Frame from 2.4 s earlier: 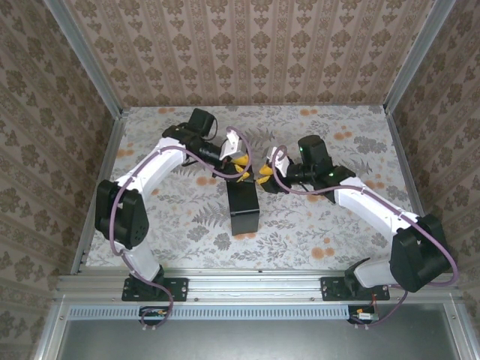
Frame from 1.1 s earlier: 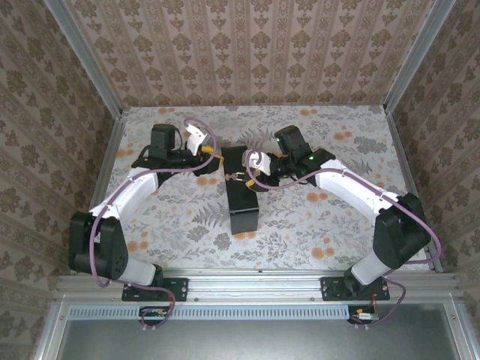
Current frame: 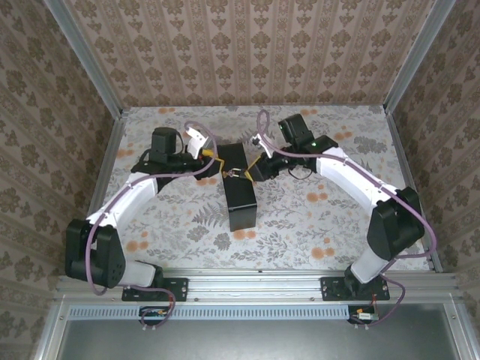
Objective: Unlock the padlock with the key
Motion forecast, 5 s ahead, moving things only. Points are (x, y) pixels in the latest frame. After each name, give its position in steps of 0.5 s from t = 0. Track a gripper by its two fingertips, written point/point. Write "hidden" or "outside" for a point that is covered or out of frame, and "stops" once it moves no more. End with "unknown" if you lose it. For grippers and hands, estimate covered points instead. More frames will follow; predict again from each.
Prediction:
black box with painted lid: (238, 187) (238, 187) (238, 187) (236, 186) (234, 184) (232, 183) stops
small padlock: (239, 173) (239, 173) (238, 173) (236, 171) (234, 169) (232, 166) (232, 165) (233, 165) (233, 165) (231, 167) (230, 168)
robot's left gripper: (218, 157)/(224, 163) (215, 155)/(222, 161) (215, 155)/(221, 160) (214, 154)/(220, 160) (214, 156)/(220, 161) (214, 156)/(220, 161) (215, 157)/(220, 162) (216, 157)/(221, 162) (215, 158)/(221, 163) (215, 159)/(220, 163) (207, 154)/(214, 158)
robot's right gripper: (246, 175)/(249, 170) (248, 179)/(252, 166) (245, 181)/(246, 168) (244, 179)/(244, 169) (240, 172)/(241, 167) (239, 167)/(240, 164) (239, 165)/(241, 162) (238, 169)/(241, 166) (237, 164)/(240, 161) (234, 166)/(236, 163) (233, 167)/(234, 166)

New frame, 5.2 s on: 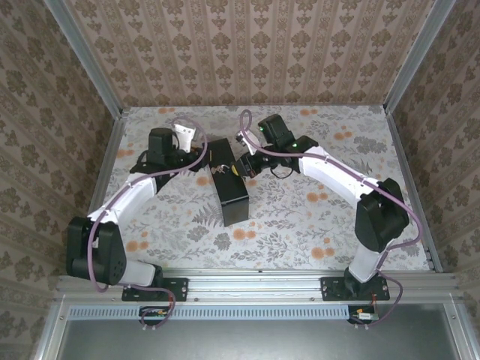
black box with painted lid: (229, 182) (228, 183) (226, 180) (220, 180) (223, 184) (227, 187) (227, 187) (227, 188) (230, 189) (225, 187) (199, 179)
small padlock: (229, 169) (230, 170) (227, 168) (222, 166) (223, 163) (224, 160) hidden (313, 184) (313, 184) hidden hidden
small key on a ring: hidden hidden hidden hidden hidden (227, 176) hidden (313, 194) (313, 194) hidden hidden
robot's left gripper: (202, 151)/(210, 153) (197, 132)/(206, 134) (208, 131)/(214, 133) (209, 131)/(213, 132) (208, 132)/(211, 133) (214, 140)/(217, 141) (205, 139)/(211, 140) (202, 166)/(210, 167) (209, 173)/(216, 173) (209, 175)/(215, 174) (216, 169)/(222, 168)
robot's right gripper: (233, 169)/(234, 169) (234, 170)/(236, 169) (230, 165)/(232, 165) (222, 166)/(224, 166) (224, 166)/(226, 166) (228, 157)/(230, 158) (295, 153)/(297, 154) (314, 176)/(324, 181) (263, 174)/(264, 174) (236, 179)/(236, 179) (225, 193)/(225, 193)

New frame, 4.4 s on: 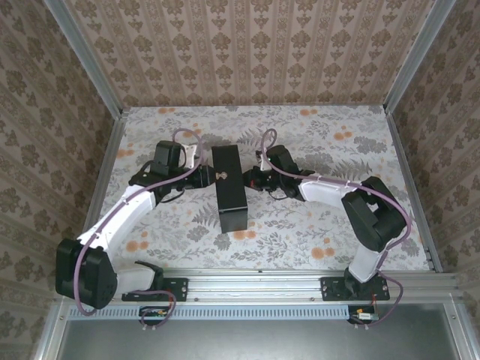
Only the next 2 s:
black box with painted lid: (230, 189) (202, 179) (189, 180) (185, 176) (182, 172)
robot's left gripper: (211, 177)/(217, 176) (211, 166)/(217, 165) (211, 166)/(218, 166) (156, 168)/(182, 168) (145, 164)/(170, 163)
robot's right gripper: (240, 181)/(240, 181) (225, 191)/(225, 191) (232, 181)/(237, 183) (315, 148)/(340, 152) (323, 170)/(348, 172)

